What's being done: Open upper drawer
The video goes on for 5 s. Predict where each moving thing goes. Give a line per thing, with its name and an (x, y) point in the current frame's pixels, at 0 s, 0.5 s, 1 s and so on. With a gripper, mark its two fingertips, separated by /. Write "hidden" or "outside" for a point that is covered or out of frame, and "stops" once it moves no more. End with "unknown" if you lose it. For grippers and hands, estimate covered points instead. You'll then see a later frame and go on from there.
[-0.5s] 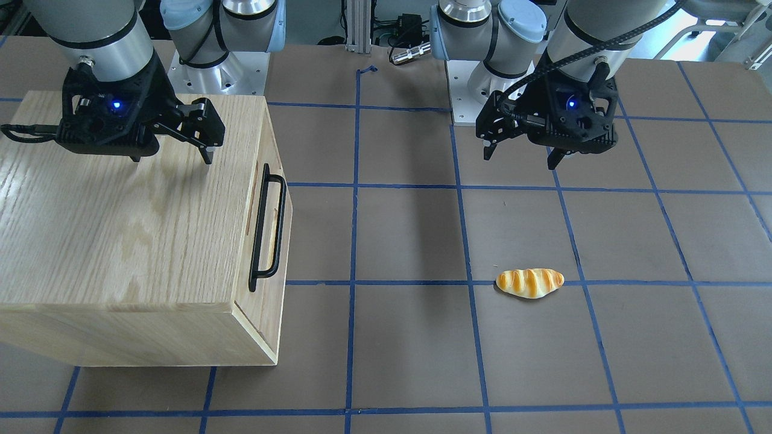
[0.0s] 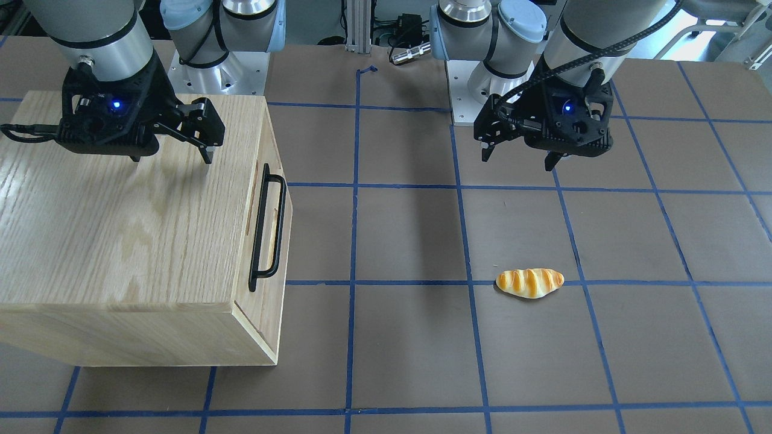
wooden upper drawer with black handle: (176, 221) (176, 221) (176, 221) (176, 221) (176, 221) (176, 221) (177, 221) (181, 221) (198, 221) (230, 221) (260, 221)
robot's left gripper: (544, 167)/(486, 159) (542, 169)/(485, 160) (533, 178)/(477, 174) (459, 208)/(405, 208) (365, 217)/(313, 215) (326, 219)/(272, 215) (321, 225)/(268, 217) (330, 232)/(277, 224) (347, 235)/(293, 226) (379, 243)/(326, 235) (415, 248)/(362, 242)

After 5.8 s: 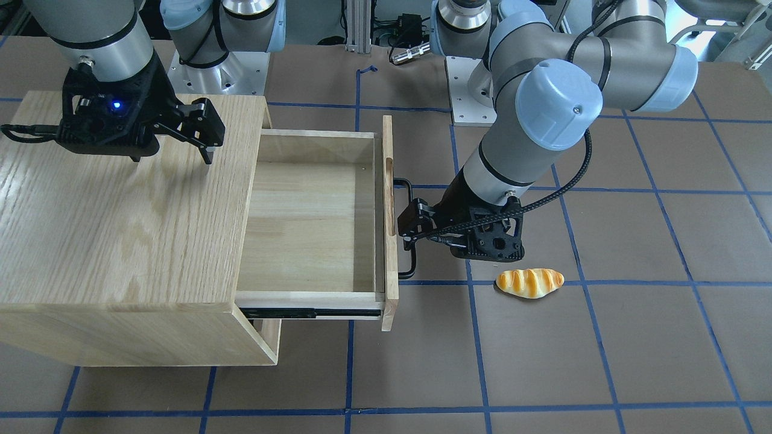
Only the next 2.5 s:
wooden upper drawer with black handle: (306, 221) (315, 221) (324, 221) (333, 221) stops
robot's left gripper: (458, 252)/(407, 248) (479, 241)/(428, 238) (531, 190)/(477, 189) (576, 161)/(519, 163) (577, 164)/(519, 166) (576, 179)/(518, 181)

